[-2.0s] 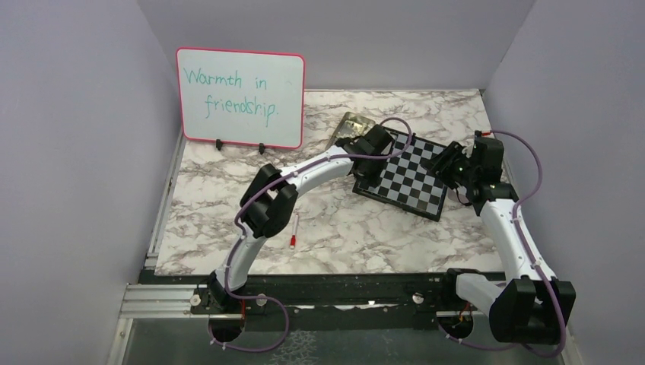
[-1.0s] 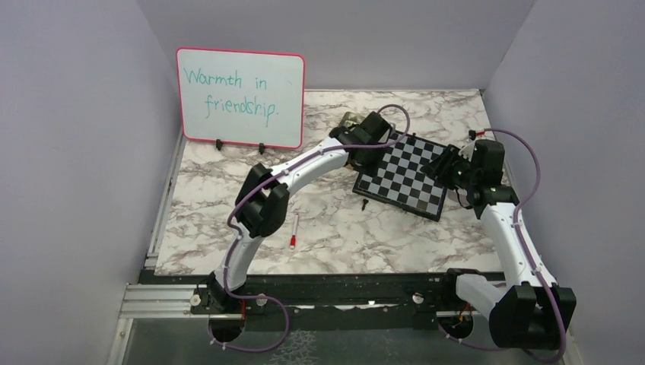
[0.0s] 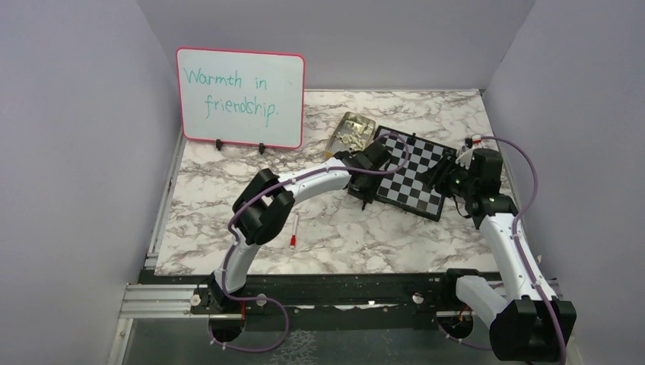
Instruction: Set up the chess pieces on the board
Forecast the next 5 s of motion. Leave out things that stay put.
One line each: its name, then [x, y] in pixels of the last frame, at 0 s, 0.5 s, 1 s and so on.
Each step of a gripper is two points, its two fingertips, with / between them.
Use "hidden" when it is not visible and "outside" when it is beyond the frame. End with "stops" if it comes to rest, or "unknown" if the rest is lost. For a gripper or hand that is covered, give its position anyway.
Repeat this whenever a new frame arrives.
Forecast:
black chess piece: [364, 205] [363, 205] [360, 202] [344, 181] [338, 177] [339, 178] [339, 179] [340, 178] [346, 171] hidden [436, 150]
robot's left gripper: [361, 197]/[369, 200] [360, 199]/[367, 201] [360, 201]/[362, 202] [345, 175]/[348, 174] [336, 170]/[338, 168] [338, 172]/[340, 171] [338, 174]/[340, 172] [338, 172]/[340, 170] [331, 172]/[343, 159] [299, 146]/[322, 143] [284, 166]/[310, 173]
robot's right gripper: [420, 176]/[427, 180] [420, 177]/[427, 180] [418, 177]/[425, 181] [385, 168]/[393, 167] [351, 190]/[356, 179] [339, 187]/[341, 179] [335, 183]/[336, 180] [337, 179]/[337, 178] [343, 175]/[343, 175] [372, 151]/[372, 151] [422, 136]/[422, 136]

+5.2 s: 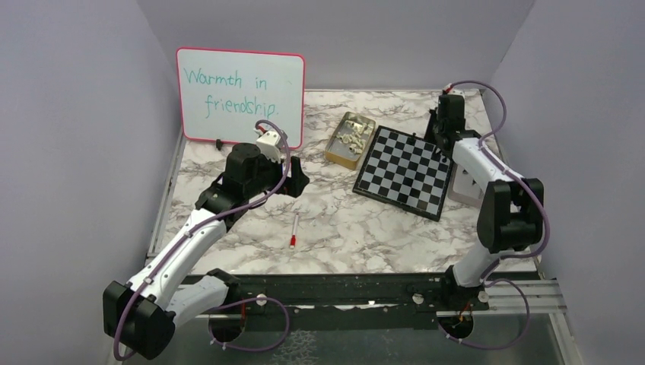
robot's right gripper: [431, 134]/[431, 134] [431, 142]/[431, 142] [433, 140]/[433, 140] [435, 140]/[435, 140] [432, 141]/[434, 142] [427, 142]/[433, 144] [426, 143]/[433, 145] [426, 142]/[433, 145] [431, 136]/[440, 139] [464, 136]/[468, 137] [471, 151]/[475, 153]

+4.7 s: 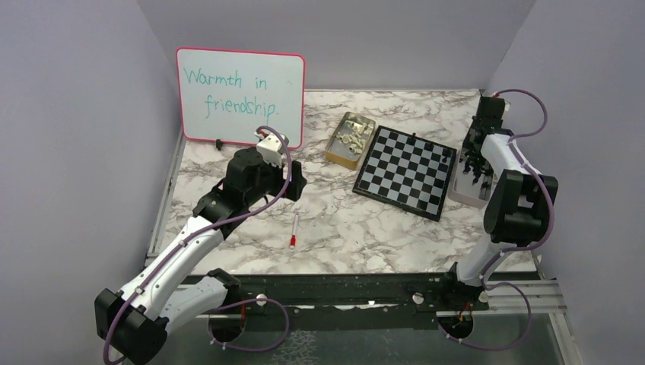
black chess piece: [468, 166] [468, 166] [468, 166] [468, 166] [470, 162] [453, 151] [399, 155] [387, 153] [376, 151] [369, 151] [369, 154]
robot's left gripper: [278, 170]/[306, 180] [279, 170]/[307, 181] [279, 170]/[307, 181] [279, 170]/[307, 181] [278, 170]/[306, 180] [287, 173]/[313, 180] [309, 160]/[331, 162] [342, 157]/[360, 159] [359, 152]/[373, 154] [370, 154]/[372, 154] [359, 160]/[360, 163]
robot's right gripper: [471, 146]/[475, 147] [471, 158]/[476, 160] [468, 158]/[473, 160] [467, 163]/[470, 164] [475, 160]/[477, 160] [459, 143]/[461, 144] [392, 154]/[393, 155] [367, 146]/[367, 147] [368, 141]/[369, 142] [368, 145]/[369, 146] [370, 149]/[375, 150]

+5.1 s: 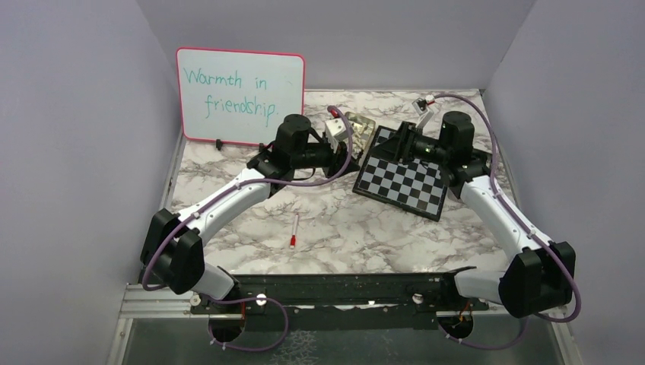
black chess piece: [369, 154] [363, 163] [359, 166] [363, 164] [384, 150] [411, 140] [427, 135] [423, 138] stops
robot's left gripper: [358, 163]/[359, 166] [356, 174]/[357, 178] [357, 177]/[357, 181] [353, 170]/[359, 191] [344, 169]/[356, 192] [313, 180]/[332, 201] [304, 182]/[325, 200] stops
robot's right gripper: [369, 152]/[374, 151] [365, 161]/[367, 160] [359, 166]/[360, 165] [359, 165]/[360, 165] [384, 147]/[385, 147] [413, 130]/[415, 130] [430, 128]/[431, 128] [427, 128]/[429, 128] [425, 131]/[427, 131] [424, 136]/[426, 136] [424, 136]/[426, 137]

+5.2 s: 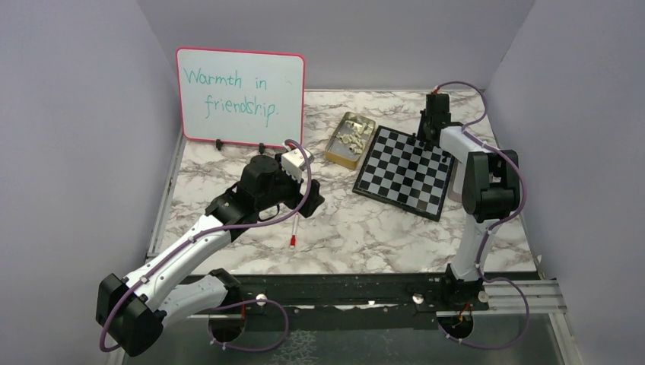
robot's right gripper: [424, 136]/[426, 137] [423, 136]/[425, 137] [422, 137]/[424, 137] [421, 137]/[423, 137] [419, 143]/[426, 144] [439, 126]/[446, 128] [478, 145]/[483, 147] [478, 156]/[482, 158] [474, 166]/[480, 169] stops

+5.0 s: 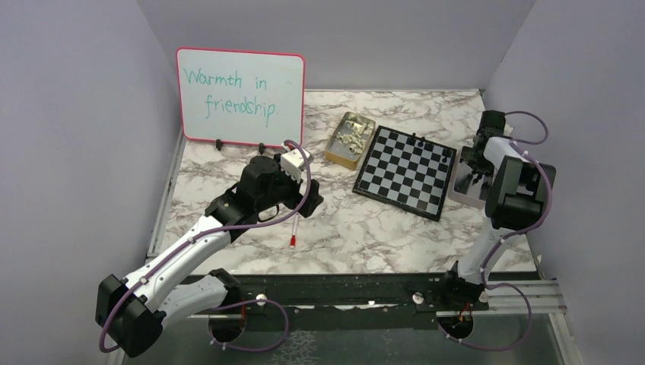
black chess piece: [474, 166] [465, 158] [414, 162] [385, 164] [371, 167] [372, 168] [373, 169] [375, 169] [379, 160] [379, 142] [377, 133]
robot's left gripper: [301, 180]/[323, 198] [299, 183]/[323, 197] [302, 174]/[324, 179] [329, 144]/[341, 143] [353, 147]/[361, 147] [367, 160]/[374, 161] [372, 163]/[376, 164] [370, 164]/[375, 165] [331, 149]/[339, 150] [307, 175]/[317, 178] [303, 179]/[314, 184]
robot's right gripper: [477, 169]/[477, 169] [472, 151]/[472, 151] [408, 155]/[409, 155] [383, 157]/[384, 156] [370, 164]/[371, 162] [370, 165]/[371, 163] [371, 166]/[372, 164] [372, 167]/[373, 166] [380, 157]/[381, 156] [374, 135]/[376, 135] [378, 136]/[380, 136]

